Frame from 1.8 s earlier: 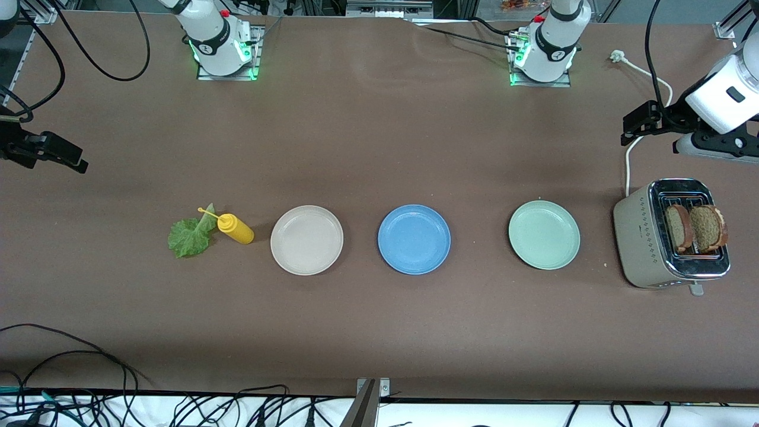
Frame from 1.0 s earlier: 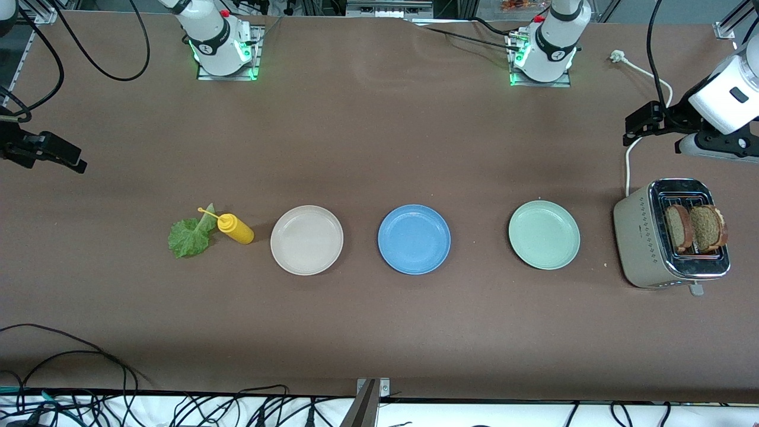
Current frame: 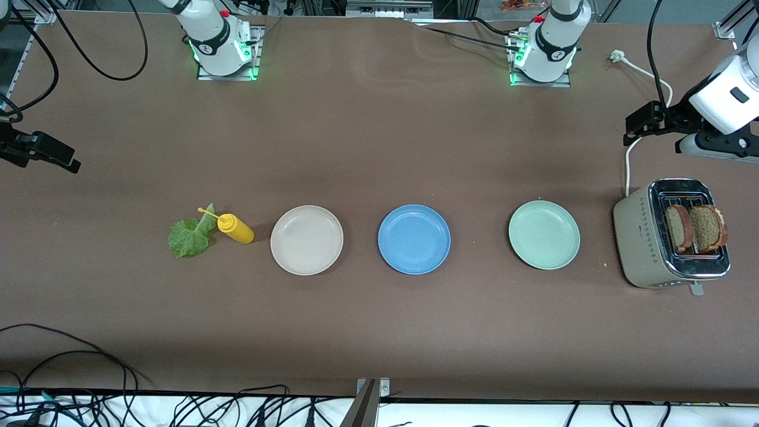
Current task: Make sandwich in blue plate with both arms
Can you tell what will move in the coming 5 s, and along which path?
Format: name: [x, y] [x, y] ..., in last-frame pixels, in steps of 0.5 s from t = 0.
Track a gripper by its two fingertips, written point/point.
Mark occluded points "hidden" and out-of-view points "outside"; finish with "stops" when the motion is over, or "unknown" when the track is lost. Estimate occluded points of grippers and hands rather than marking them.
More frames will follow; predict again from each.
robot's left gripper: [627, 140]/[674, 147] [626, 140]/[674, 147] [626, 140]/[674, 147] [626, 140]/[674, 147] [638, 140]/[685, 146] [636, 140]/[683, 146] [634, 140]/[682, 146] [636, 143]/[683, 148] [673, 164]/[721, 163] [687, 194]/[733, 191] [668, 221]/[711, 220]

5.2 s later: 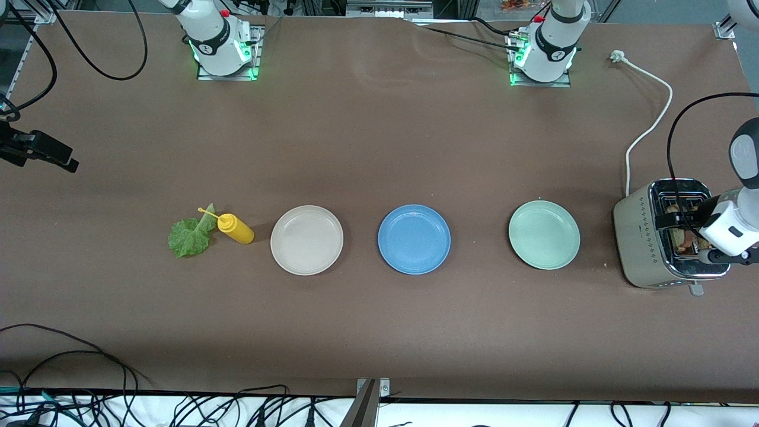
bread slice: [677, 228] [677, 228] [677, 228] [681, 223] [685, 218] [616, 218] [518, 211] [448, 213] [417, 223] [407, 226] [405, 226]
robot's left gripper: [658, 225]/[698, 224] [666, 222]/[702, 223] [674, 223]/[682, 223] [681, 222]/[687, 223] [704, 205]/[709, 206] [646, 203]/[650, 205] [520, 195]/[523, 197] [453, 208]/[455, 209] [431, 221]/[432, 221] [418, 222]/[420, 223] [418, 222]/[419, 223]

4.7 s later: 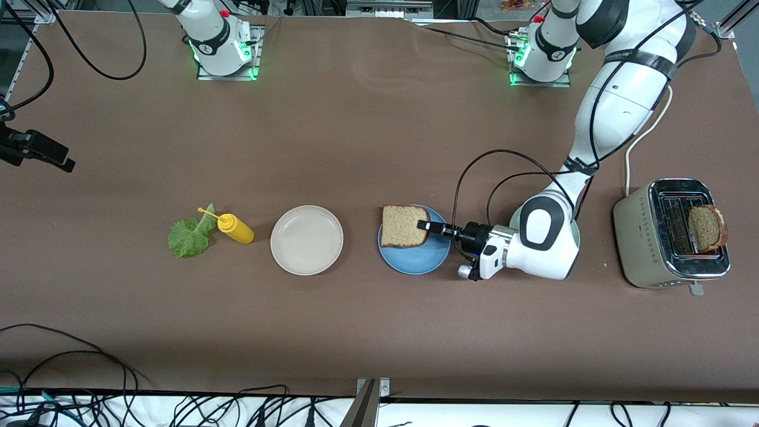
bread slice: [404, 225] [406, 227] [411, 232] [417, 237] stops
robot's left gripper: [418, 222]/[419, 223] [419, 223]/[421, 224] [422, 225]/[430, 229] [453, 226]/[469, 238] [492, 226]/[515, 246] [536, 219]/[567, 241] [557, 179]/[598, 197] [595, 151]/[641, 166] [615, 159]/[665, 171] [619, 133]/[668, 145] [615, 131]/[663, 143]
robot's right gripper: [22, 161]/[70, 167] [24, 162]/[72, 167] [24, 162]/[72, 167] [34, 161]/[82, 166] [44, 161]/[92, 165] [61, 185]/[107, 186] [81, 211]/[124, 212] [118, 244]/[155, 243] [150, 249]/[182, 246] [165, 241]/[195, 237] [174, 235]/[203, 232]

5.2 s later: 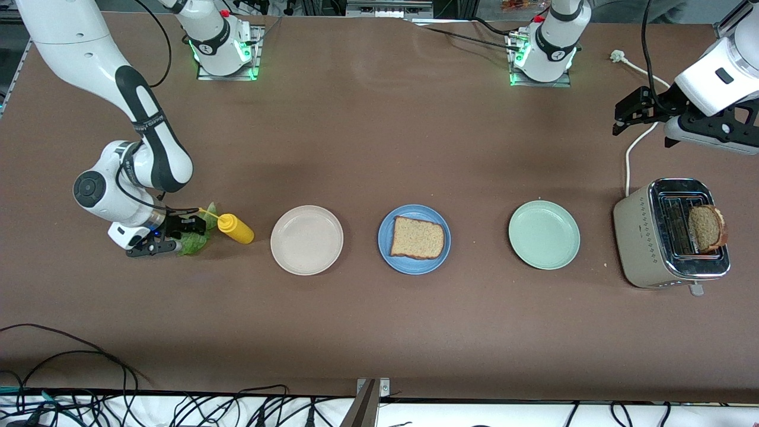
green lettuce leaf: [197, 232] [195, 232] [181, 223] [166, 198] [175, 184] [235, 183] [295, 183] [342, 191] [393, 198] [419, 218] [421, 228]
robot's right gripper: [178, 236]/[200, 233] [185, 236]/[189, 236] [170, 227]/[173, 226] [155, 202]/[158, 201] [161, 188]/[164, 187] [216, 183]/[219, 182] [285, 185]/[288, 185] [334, 189]/[337, 190] [385, 198]/[388, 199] [413, 217]/[415, 218] [415, 227]/[417, 228]

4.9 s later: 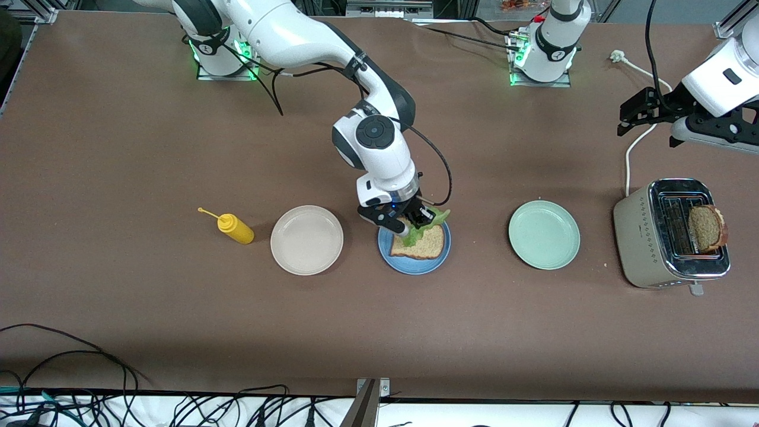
green lettuce leaf: [422, 227] [420, 232] [411, 235] stops
robot's right gripper: [416, 225]/[419, 226] [413, 227]/[417, 229] [397, 231]/[420, 239] [378, 231]/[411, 238] [321, 242]/[359, 242] [268, 234]/[306, 225] [233, 213]/[268, 194] [188, 203]/[213, 171] [153, 214]/[168, 178] [177, 222]/[182, 187] [185, 227]/[188, 194]

